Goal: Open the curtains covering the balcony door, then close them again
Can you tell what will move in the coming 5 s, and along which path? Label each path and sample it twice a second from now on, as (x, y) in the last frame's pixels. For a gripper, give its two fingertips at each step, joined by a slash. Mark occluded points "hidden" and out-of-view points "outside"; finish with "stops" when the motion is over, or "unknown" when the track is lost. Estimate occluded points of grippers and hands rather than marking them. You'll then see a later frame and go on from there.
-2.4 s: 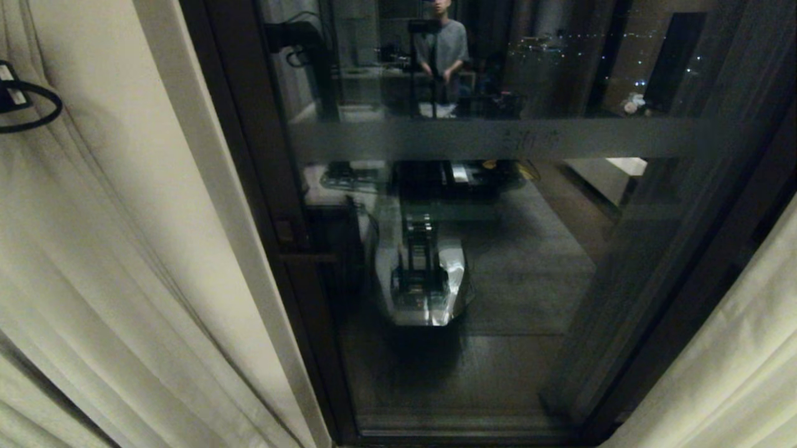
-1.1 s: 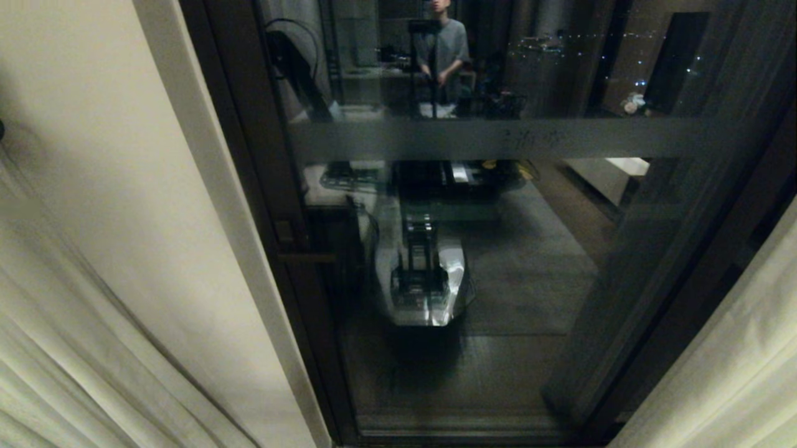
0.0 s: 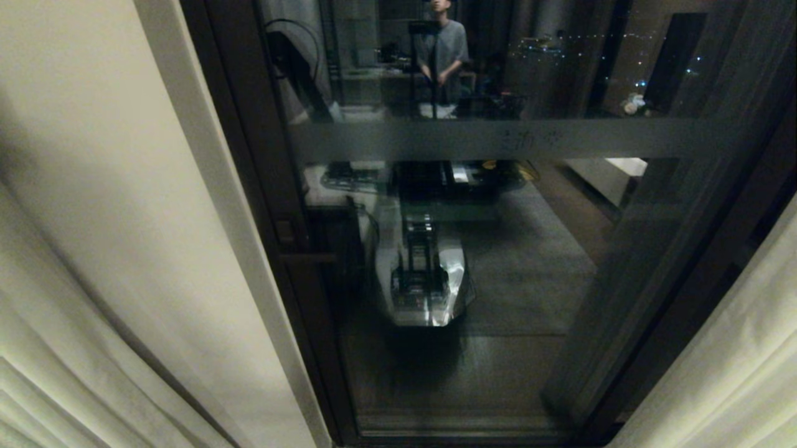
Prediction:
cream curtain: (66, 360) (68, 357) (69, 353) (74, 343) (76, 334) stops

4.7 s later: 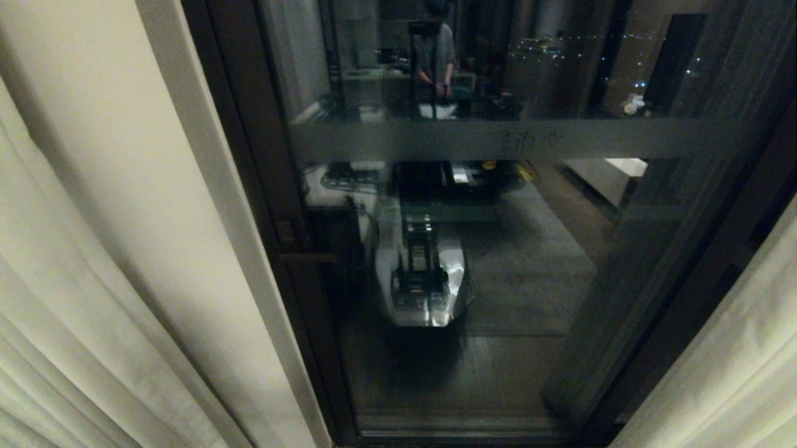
cream curtain: (77, 331) (77, 331) (77, 331) (77, 332) (74, 344) (67, 365) (62, 380) (60, 384) stops
cream curtain: (739, 367) (739, 367) (739, 367) (738, 366) (733, 353) (722, 319) (710, 289) (706, 283) (702, 276) stops

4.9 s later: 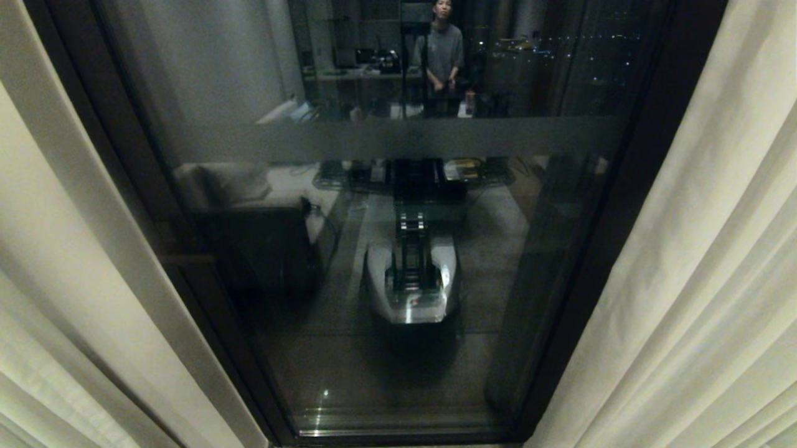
robot's right gripper: outside outside outside outside outside outside outside outside outside/(778, 5) (749, 1)/(752, 1) outside/(758, 0)

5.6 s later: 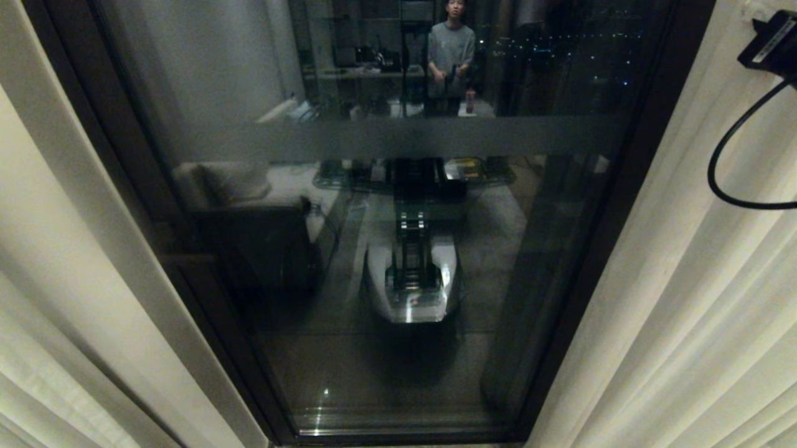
cream curtain: (57, 389) (57, 389) (57, 389) (57, 389) (58, 389) (57, 390) (50, 398) (45, 404) (40, 410) (35, 417) (30, 422)
cream curtain: (695, 268) (694, 267) (693, 266) (692, 266) (693, 267) (688, 264) (680, 259) (683, 262) (688, 266) (697, 275) (707, 284)
robot's right gripper: outside (753, 0)/(756, 1) (751, 3)/(754, 3) (752, 3)/(755, 3) (754, 2)/(757, 3) (755, 4)/(757, 4) (756, 3)/(758, 3) (770, 4)/(772, 4) (786, 9)/(788, 9) outside outside

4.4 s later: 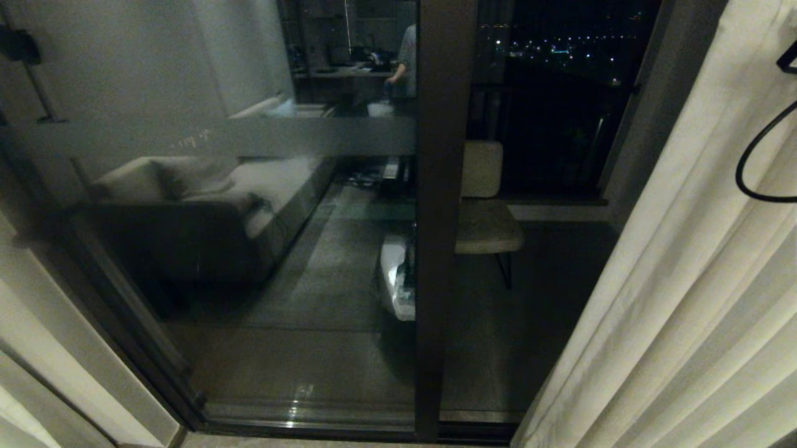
cream curtain: (36, 416) (31, 421) (25, 426) (20, 432) (13, 437) (8, 441) hidden hidden hidden hidden hidden
cream curtain: (695, 273) (705, 283) (711, 289) (714, 293) (715, 295) (712, 290) (700, 275) (696, 271) (704, 276) (708, 282) (718, 304)

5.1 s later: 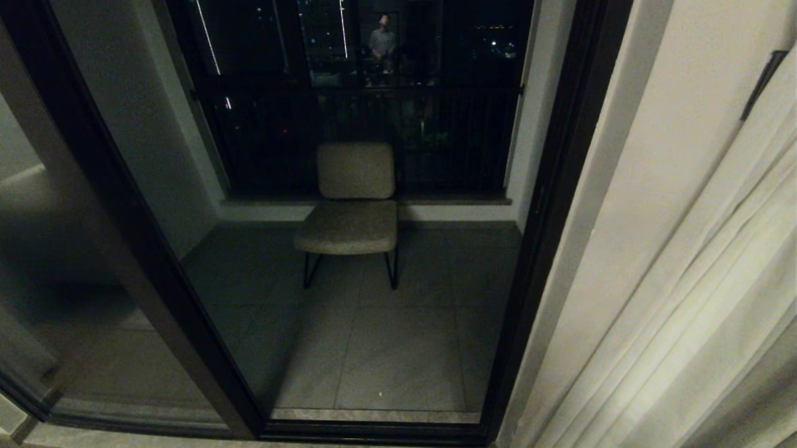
cream curtain: (720, 307) (719, 304) (709, 286) (705, 280) (701, 274) (696, 268) (691, 260) (685, 254) (681, 250) (678, 248) (674, 246)
robot's right gripper: outside outside outside outside outside outside outside (796, 265)/outside outside outside outside

